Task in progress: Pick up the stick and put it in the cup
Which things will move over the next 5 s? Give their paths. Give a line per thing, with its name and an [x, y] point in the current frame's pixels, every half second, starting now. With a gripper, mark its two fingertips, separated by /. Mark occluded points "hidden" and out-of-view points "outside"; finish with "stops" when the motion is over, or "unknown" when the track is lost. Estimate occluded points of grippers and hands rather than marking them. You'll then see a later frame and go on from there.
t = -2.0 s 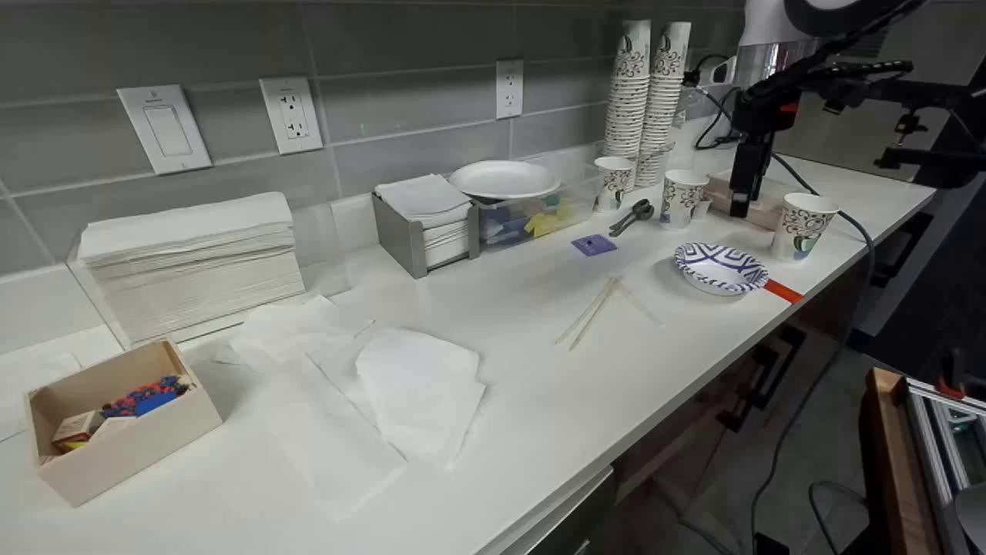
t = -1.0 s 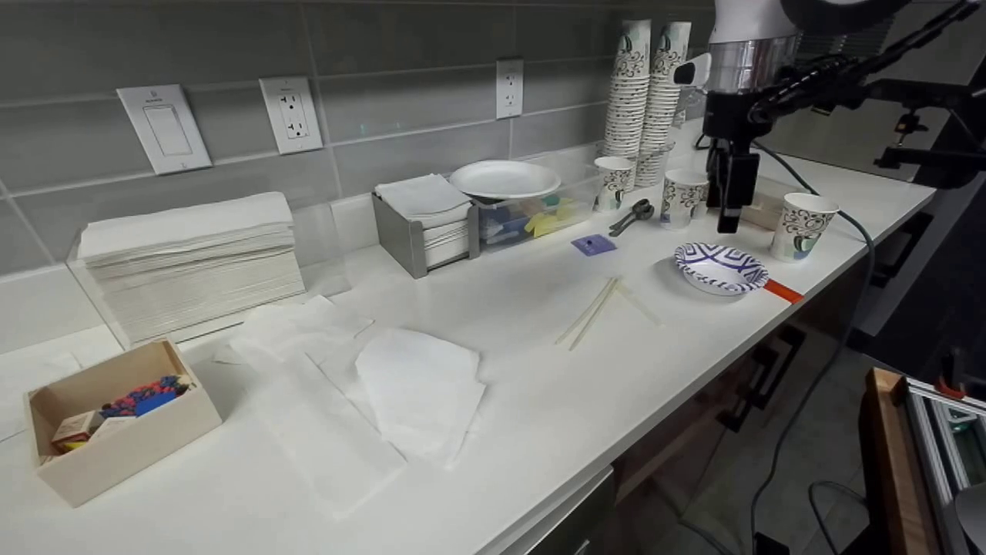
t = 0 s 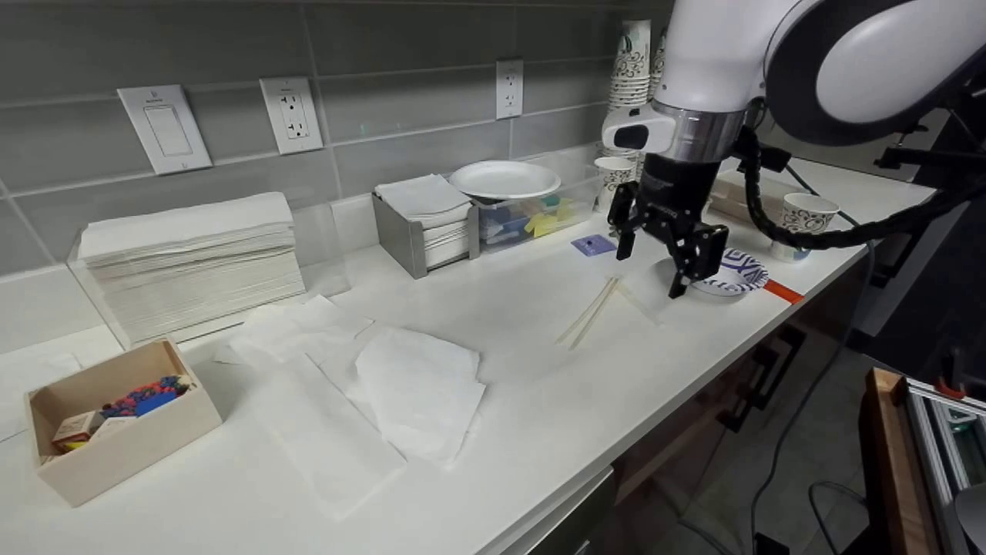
pale wooden stick: [587, 308] [587, 308] [587, 308] [587, 308] [587, 308] [586, 308] [583, 307] [576, 305] [561, 301] stops
gripper: [625, 259]/[674, 293] [622, 262]/[673, 296] [587, 272]/[642, 304] [567, 305]/[624, 328] [555, 311]/[609, 330] [551, 326]/[587, 338] [562, 329]/[569, 331] [562, 327]/[569, 330] [564, 289]/[571, 292] [576, 281]/[585, 285] [549, 288]/[589, 302]

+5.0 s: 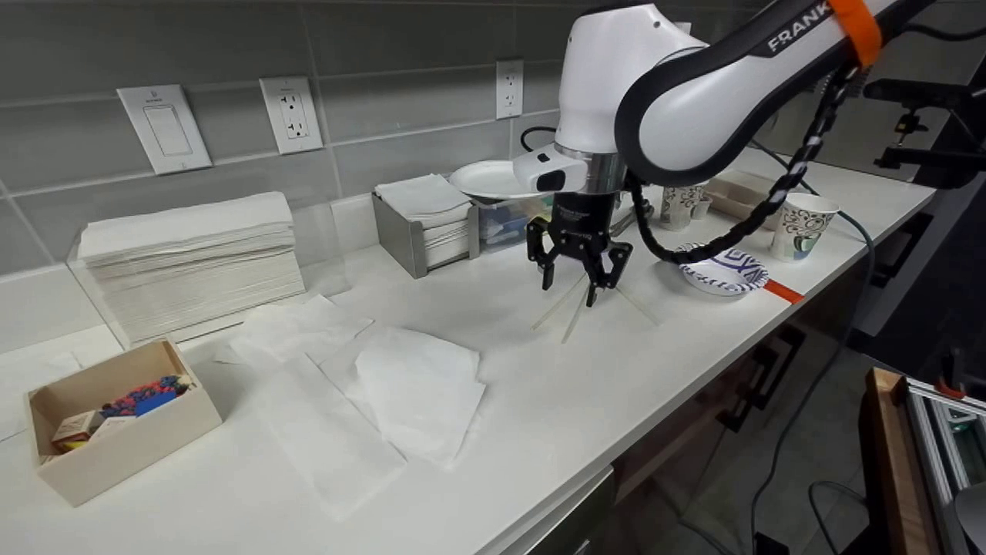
pale wooden stick: [561, 301] [561, 301] [561, 301] [556, 299] [557, 294] [568, 269] [582, 231] [596, 194] [616, 175] [632, 167] [642, 166]
gripper: [549, 288]/[589, 302] [518, 297]/[567, 317] [513, 301]/[560, 320] [521, 305]/[549, 316] [537, 312]/[540, 313] [541, 294]/[544, 296] [563, 221]/[566, 222] [570, 199]/[572, 201] [580, 181]/[582, 183] [602, 153]/[604, 154] [621, 133]/[621, 135]

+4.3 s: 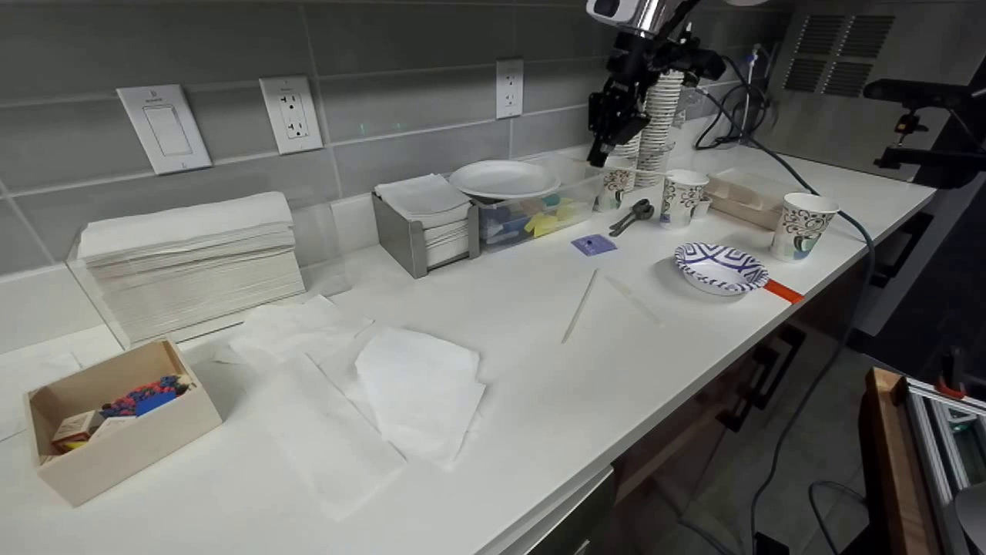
pale wooden stick: [627, 168] [638, 166] [648, 165] [658, 162] [657, 148] [657, 139] [657, 136] [658, 133] [662, 143] [666, 152] [669, 160]
gripper: [595, 166]/[596, 167] [613, 139]/[614, 141] [625, 140]/[625, 141] [625, 144]/[624, 145] [620, 127]/[619, 128] [633, 109]/[631, 110] [636, 99]/[635, 99] [645, 99]/[643, 100] [655, 105]/[653, 105] [652, 121]/[650, 121] [658, 132]/[656, 132]

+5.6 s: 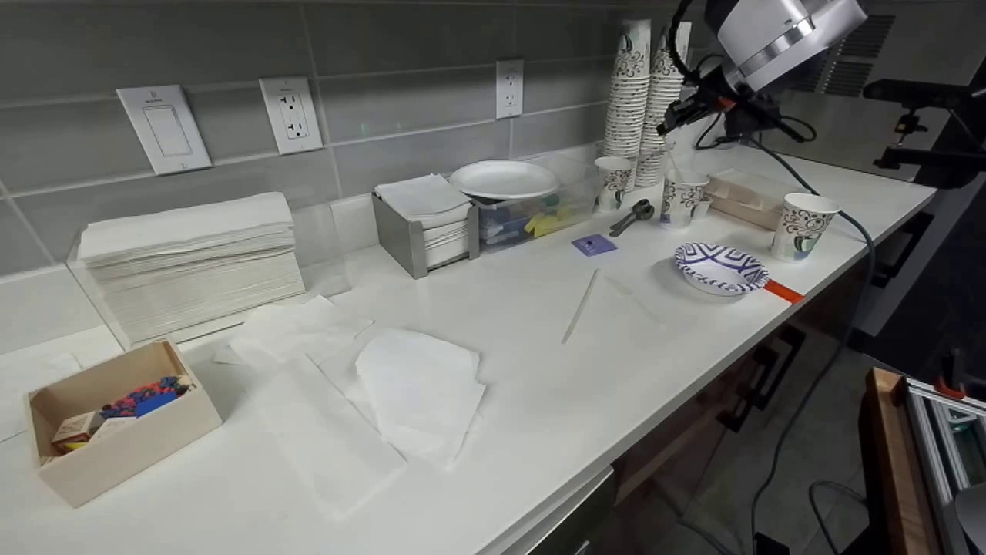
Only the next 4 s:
gripper: [661, 132]/[659, 132] [667, 129]/[665, 129] [664, 132]/[662, 132] [666, 135]/[665, 135] [669, 144]/[668, 144] [676, 143]/[663, 144] [711, 123]/[687, 132] [728, 153]/[713, 174] [733, 131]/[725, 157]

